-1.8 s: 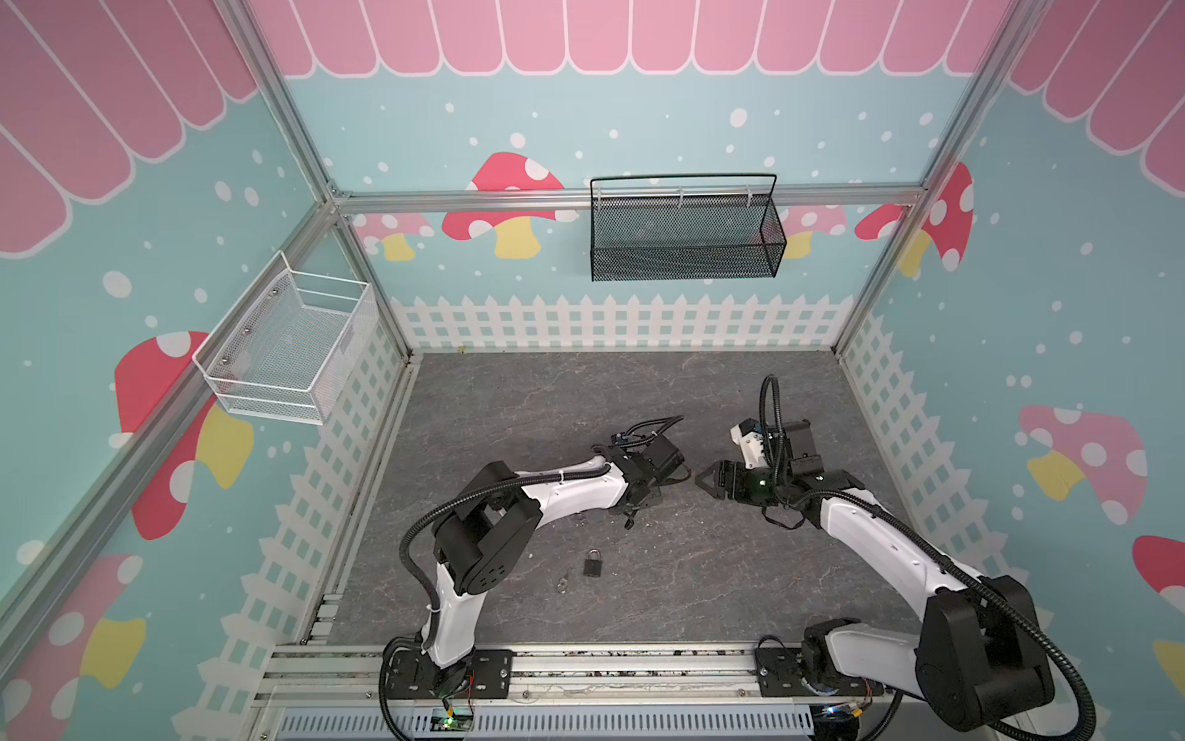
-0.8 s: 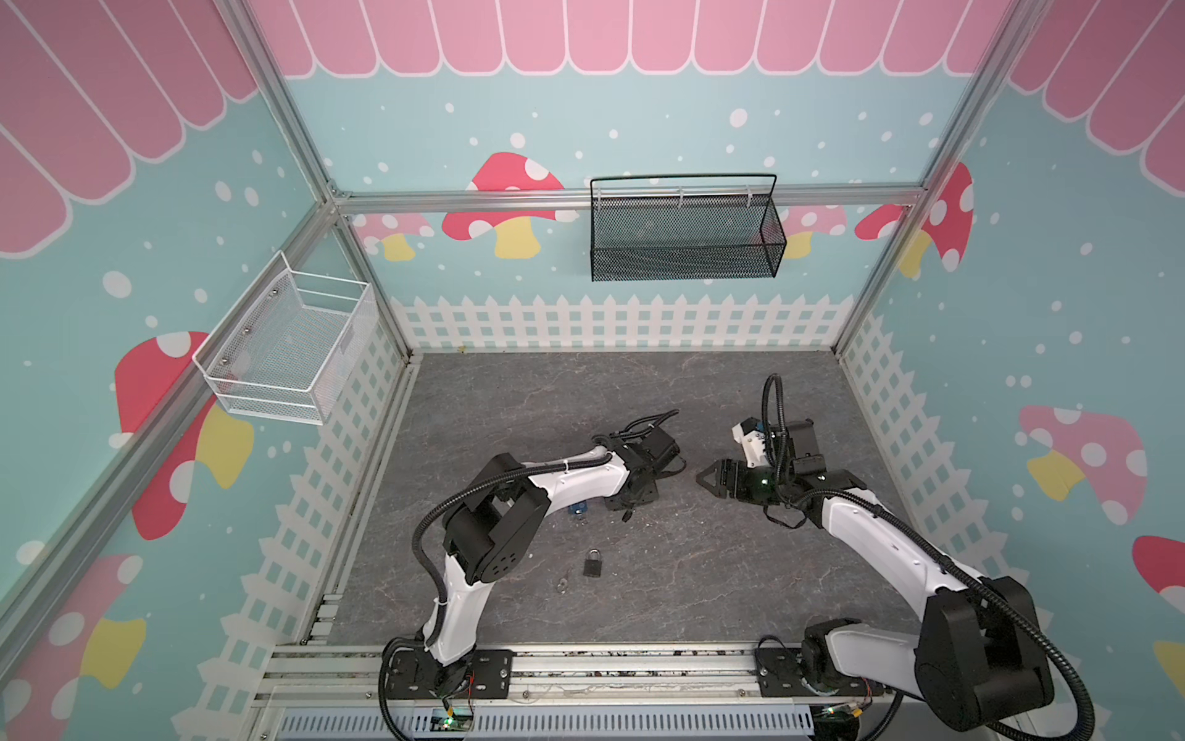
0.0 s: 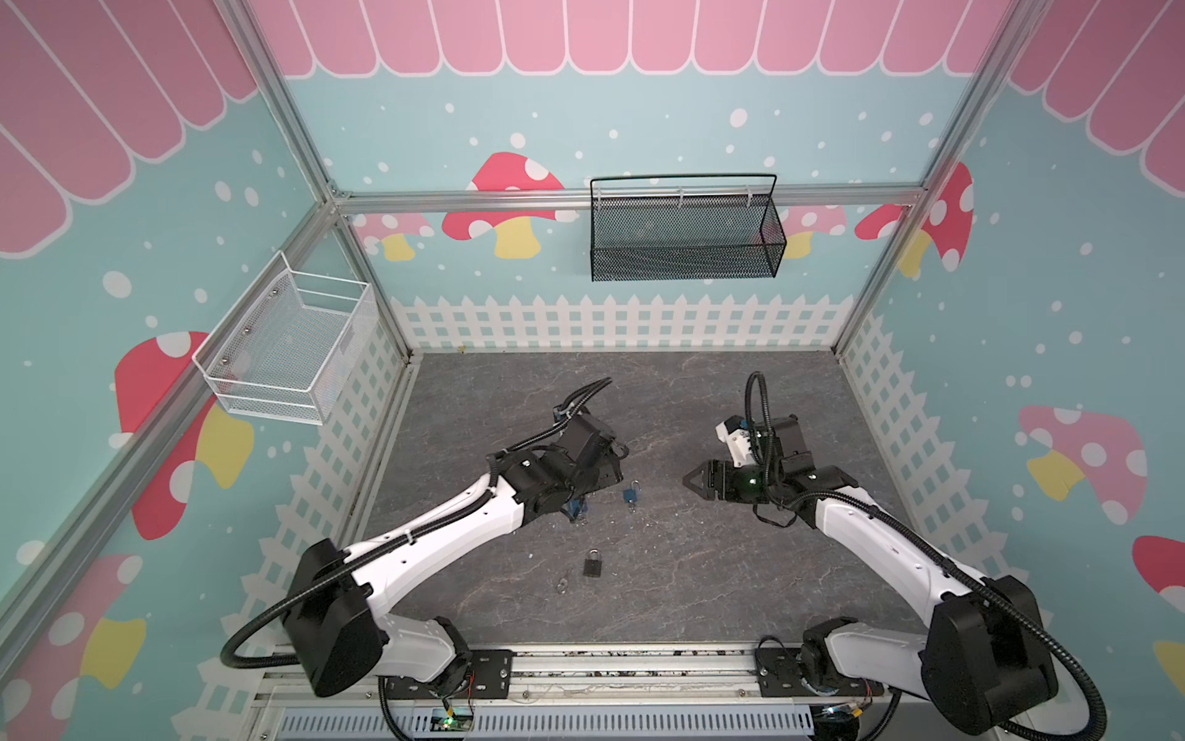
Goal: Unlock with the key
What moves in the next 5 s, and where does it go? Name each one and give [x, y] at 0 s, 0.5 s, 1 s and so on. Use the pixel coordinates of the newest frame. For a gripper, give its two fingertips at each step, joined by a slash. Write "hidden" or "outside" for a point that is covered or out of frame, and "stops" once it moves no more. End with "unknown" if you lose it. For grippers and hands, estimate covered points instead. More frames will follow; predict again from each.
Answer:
robot's left gripper: [588, 470]/[616, 460] [540, 488]/[568, 479] [507, 511]/[534, 500] [494, 529]/[519, 515] [487, 532]/[512, 518] [469, 531]/[495, 515] [462, 531]/[487, 513] [453, 533]/[476, 514] stops
robot's right gripper: [684, 481]/[710, 484] [635, 509]/[662, 507] [571, 568]/[602, 557] [552, 579]/[584, 565] [544, 587]/[576, 573] [527, 584]/[557, 566] [532, 583]/[560, 561] [541, 573]/[570, 553] [551, 572]/[579, 550] [574, 574]/[598, 551] [559, 587]/[574, 572]

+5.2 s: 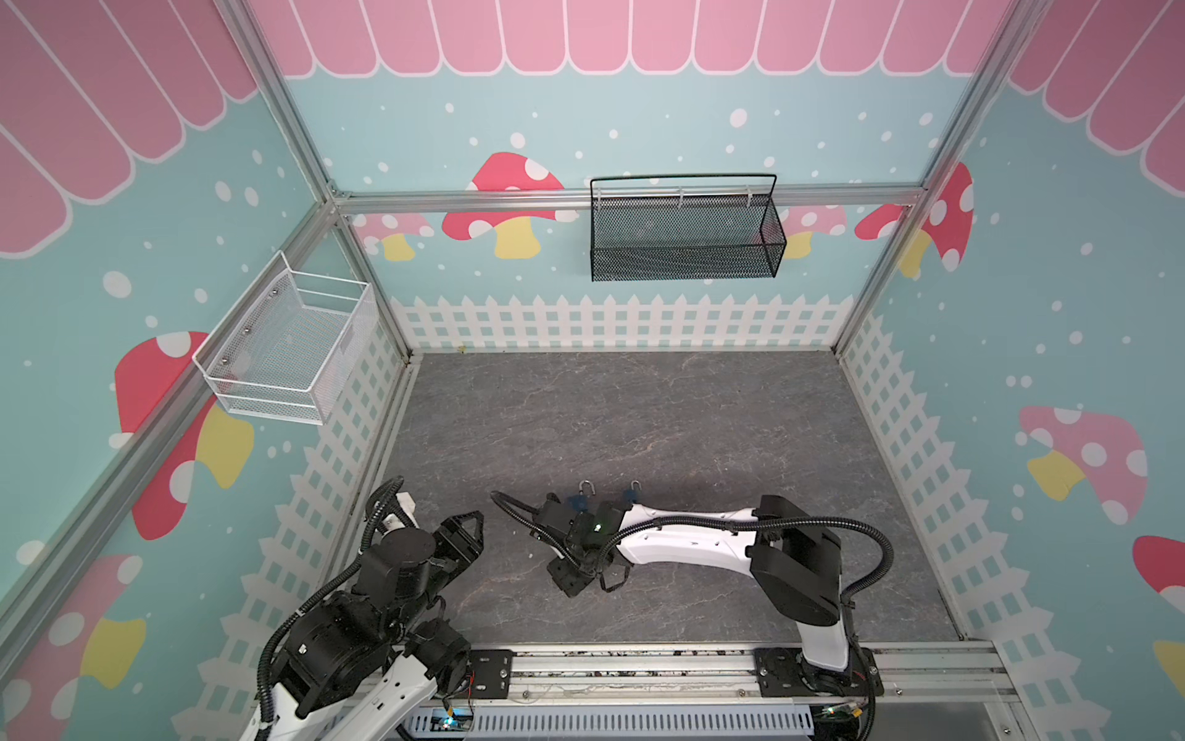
small silver key: hidden hidden hidden hidden hidden [587, 482] [592, 463] [597, 451] stops
robot's left gripper: [457, 536]/[480, 516] [460, 536]/[484, 516] [463, 533]/[486, 513] [464, 533]/[488, 513] [462, 533]/[483, 513] [492, 514]/[510, 495] [538, 472]/[558, 471] [573, 461]/[592, 474] [597, 449]/[609, 459] stops
robot's right gripper: [561, 582]/[575, 570] [567, 582]/[577, 574] [570, 582]/[574, 578] [570, 573]/[571, 572] [572, 544]/[573, 543] [585, 493]/[586, 492] [596, 457]/[597, 456] [603, 450]/[604, 450] stops

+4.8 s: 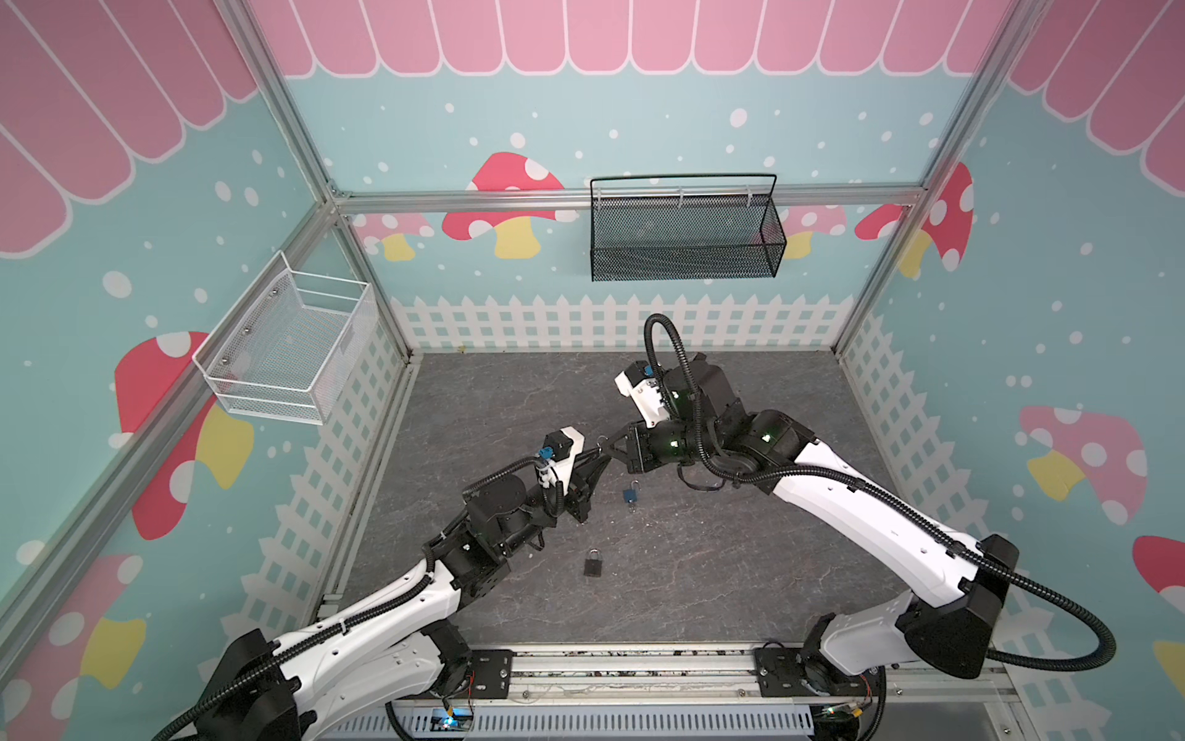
small silver key: [600, 445] [600, 445] [607, 449] [615, 457] [622, 461] [631, 455] [635, 449] [636, 433] [634, 415] [629, 405] [629, 402]
robot's left gripper: [604, 452]/[610, 457] [607, 452]/[607, 452] [609, 454]/[609, 454] [619, 462]/[619, 462] [624, 464]/[624, 464] [633, 458]/[633, 458] [636, 455]/[636, 455] [631, 447]/[637, 457] [597, 430]/[611, 434] [616, 421]/[623, 415] [626, 415]/[629, 412]
robot's right gripper: [604, 447]/[605, 446] [605, 446]/[606, 445] [606, 440]/[617, 436] [600, 449]/[611, 439] [611, 457]/[617, 450] [622, 446]/[622, 444] [626, 441]/[627, 440] [628, 429]/[628, 428] [638, 410]/[639, 409] [632, 400]/[632, 400] [634, 398]/[634, 398]

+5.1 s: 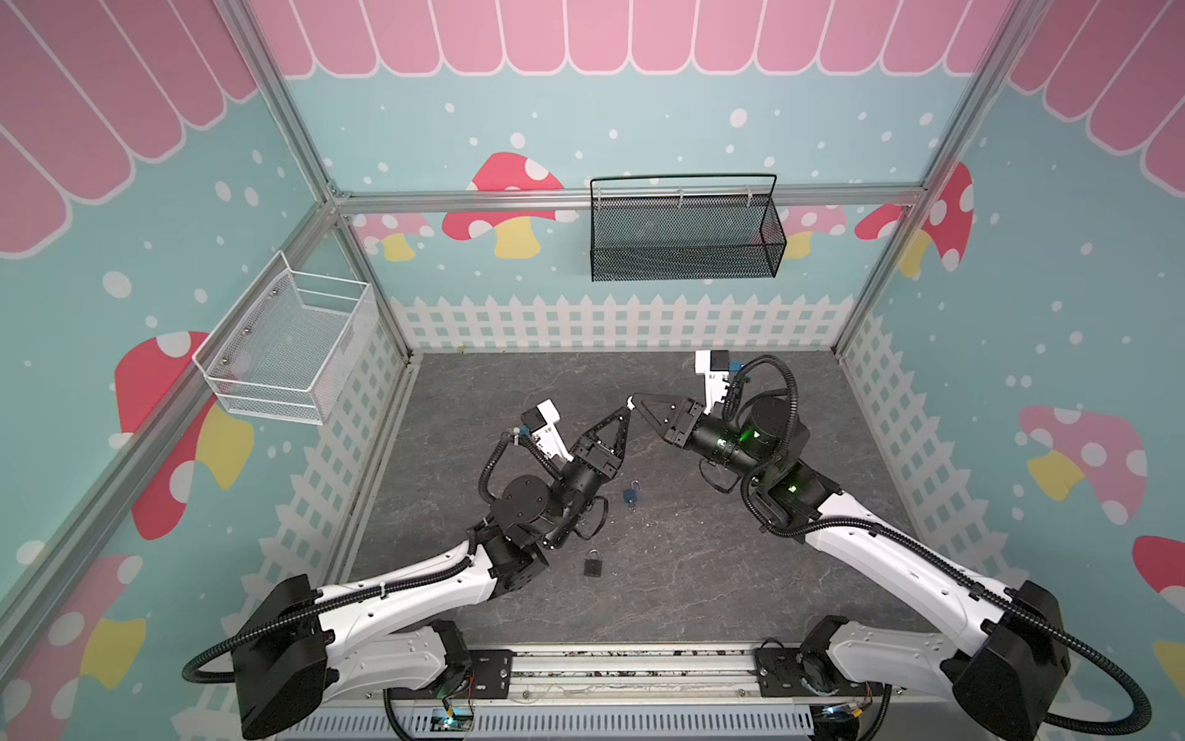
small silver key: [629, 402] [629, 402] [629, 402] [620, 415] [615, 427] [626, 433] [628, 435] [628, 435] [626, 433] [643, 481] [659, 528]
robot's left gripper: [625, 414]/[628, 411] [622, 411]/[623, 411] [623, 410]/[623, 410] [610, 420]/[610, 420] [608, 425]/[608, 425] [622, 430]/[622, 430] [623, 432]/[623, 432] [623, 429]/[623, 429] [622, 425]/[622, 425] [590, 459]/[604, 455] [584, 546]/[609, 545]
robot's right gripper: [634, 397]/[635, 397] [635, 396]/[635, 397] [636, 397]/[636, 397] [652, 396]/[661, 397] [638, 431]/[644, 426] [630, 443]/[633, 439] [630, 443]/[631, 441] [631, 441]/[632, 440] [631, 439]/[632, 438] [641, 456]/[642, 456] [662, 525]/[663, 525]

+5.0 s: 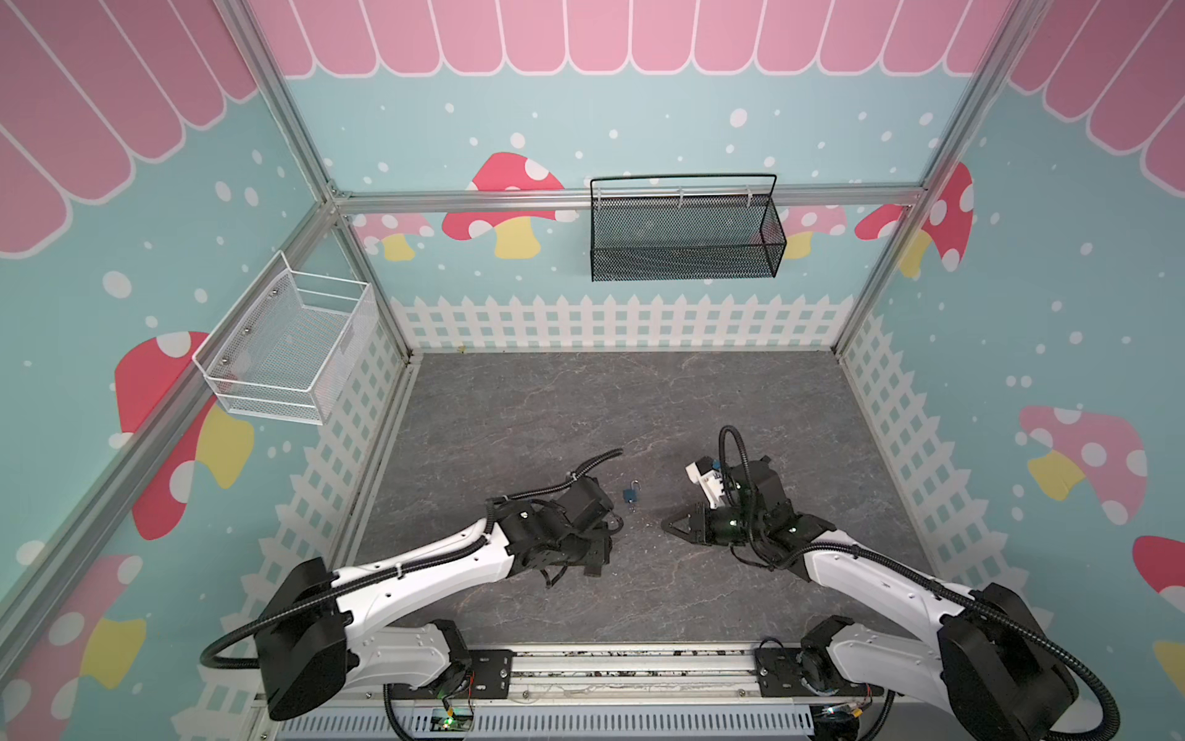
small silver key: [659, 528] [664, 530] [666, 532] [663, 535] [663, 535] [663, 535] [664, 528] [657, 515] [629, 517] [617, 508] [618, 506]
black padlock: [592, 563] hidden hidden hidden hidden hidden hidden hidden [613, 500] stops
robot's left gripper: [584, 546]/[609, 545] [582, 566]/[610, 567] [585, 568]/[609, 570] [590, 571]/[610, 572] [593, 567]/[609, 568] [595, 567]/[607, 568] [593, 554]/[606, 552] [603, 517]/[611, 508] [606, 505]/[611, 494] stops
robot's right gripper: [662, 525]/[663, 525] [669, 530]/[670, 531] [669, 531]/[670, 531] [668, 535]/[669, 535] [667, 535]/[668, 536] [667, 535]/[668, 536] [667, 533]/[668, 533] [662, 515]/[664, 515] [636, 521]/[637, 521] [624, 514]/[625, 515] [625, 510]/[626, 511]

